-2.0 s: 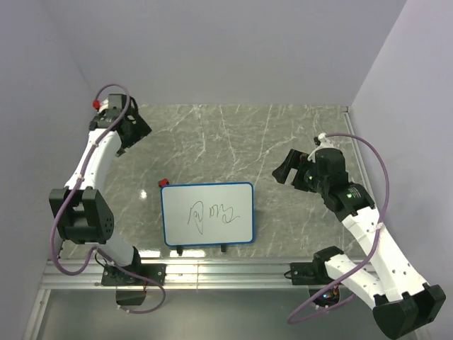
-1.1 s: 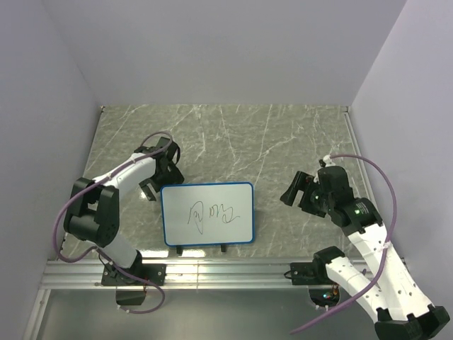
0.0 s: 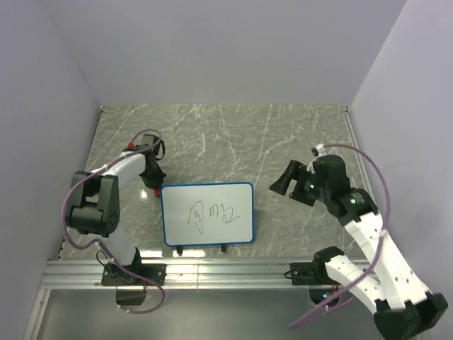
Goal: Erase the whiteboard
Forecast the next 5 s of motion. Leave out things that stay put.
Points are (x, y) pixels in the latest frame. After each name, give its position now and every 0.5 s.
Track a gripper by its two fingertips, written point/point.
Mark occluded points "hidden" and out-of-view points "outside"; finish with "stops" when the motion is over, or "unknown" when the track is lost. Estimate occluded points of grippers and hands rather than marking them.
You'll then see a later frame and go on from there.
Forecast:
blue-framed whiteboard: (207, 214) (207, 214) (207, 214) (203, 216) (199, 212) (202, 208) (204, 202) (205, 200) stops
red bone-shaped eraser: (157, 189) (146, 179) (165, 188) (224, 201) (228, 225) (192, 231) (189, 221) hidden (221, 203) (219, 204) (226, 241)
robot's left gripper: (157, 186)/(158, 186) (140, 172)/(141, 172) (161, 182)/(162, 181) (226, 196)/(227, 195) (232, 223)/(233, 223) (186, 226)/(186, 225) (205, 209)/(206, 209) (229, 203)/(230, 202) (219, 202)/(220, 202) (219, 204)/(220, 203) (226, 238)/(227, 237)
robot's right gripper: (271, 187)/(289, 195) (246, 182)/(260, 185) (241, 182)/(252, 183) (237, 188)/(240, 189) (237, 194)/(238, 194) (240, 196)/(241, 196) (243, 196)/(244, 195) (244, 196)/(244, 196) (244, 196)/(245, 195) (246, 195)/(247, 195) (246, 197)/(249, 197)

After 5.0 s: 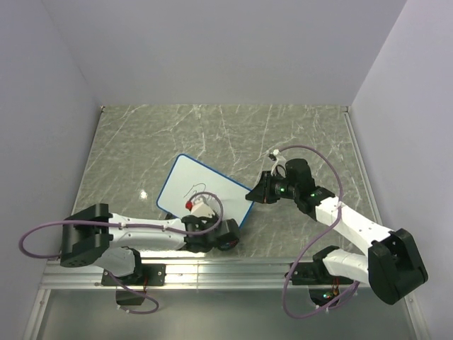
blue-framed whiteboard: (205, 198) (209, 188) stops
red bone-shaped eraser: (228, 242) (201, 234) (211, 197) (212, 210) (217, 198) (219, 184) (204, 197) (214, 170) (202, 178) (204, 174) (211, 162)
robot's left gripper: (227, 233)/(227, 233) (196, 231)/(197, 230) (208, 191)/(209, 190) (208, 207)/(208, 206) (215, 190)/(216, 190) (219, 173)/(220, 173) (201, 195)/(202, 194) (211, 153)/(212, 152) (198, 177)/(199, 176) (204, 170)/(205, 169) (214, 159)/(215, 159)

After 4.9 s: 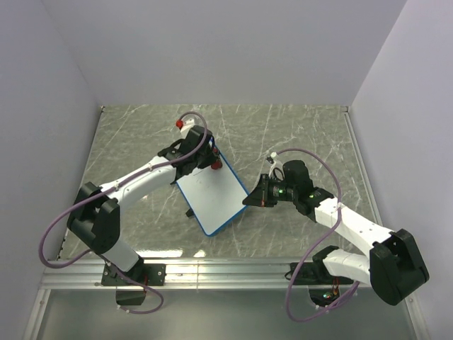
blue-framed whiteboard: (210, 187) (210, 186) (211, 186) (211, 186) (210, 186) (211, 186) (211, 186) (210, 186) (211, 176) (205, 181) (205, 177)
red bone-shaped eraser: (215, 159) (194, 173) (200, 176) (211, 175) (197, 177) (213, 189) (215, 197) (196, 194) (183, 166) (173, 167) (167, 174)
robot's left gripper: (215, 158)/(216, 158) (188, 176)/(188, 176) (190, 175)/(191, 175) (219, 175)/(220, 175) (194, 176)/(195, 176) (215, 187)/(216, 187) (223, 197)/(223, 196) (190, 198)/(191, 197) (185, 154)/(186, 154) (172, 167)/(173, 167) (166, 173)/(167, 172)
robot's right gripper: (244, 202)/(244, 202) (243, 201)/(243, 201) (243, 201)/(243, 201) (243, 202)/(244, 202) (242, 200)/(242, 200) (243, 201)/(243, 201) (243, 202)/(243, 202) (242, 201)/(242, 201) (240, 191)/(240, 191) (232, 193)/(232, 193) (232, 182)/(232, 182)

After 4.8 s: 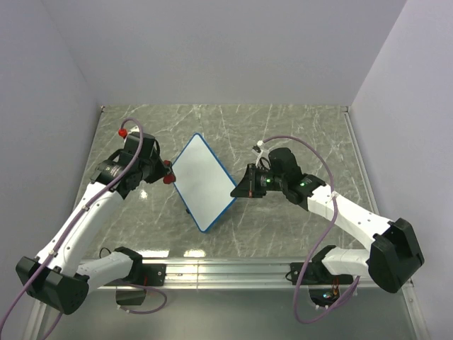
blue-framed whiteboard: (203, 183) (206, 171) stops
red bone-shaped eraser: (168, 172) (166, 176) (165, 178) (164, 180) (165, 188) (168, 191) (175, 180) (161, 173) hidden hidden (149, 187)
robot's left gripper: (168, 170)/(168, 170) (166, 174)/(167, 174) (164, 176)/(164, 176) (163, 178)/(164, 177) (152, 196)/(162, 190) (148, 201)/(169, 189) (150, 191)/(170, 178) (144, 189)/(164, 174) (138, 200)/(156, 191) (133, 205)/(152, 196) (136, 166)/(157, 151)
robot's right gripper: (232, 193)/(232, 193) (232, 177)/(233, 177) (232, 184)/(232, 184) (226, 184)/(236, 185) (234, 173)/(250, 171) (244, 179)/(261, 176) (247, 181)/(264, 177) (249, 179)/(267, 175) (253, 182)/(270, 178) (256, 183)/(275, 178) (255, 176)/(275, 173)

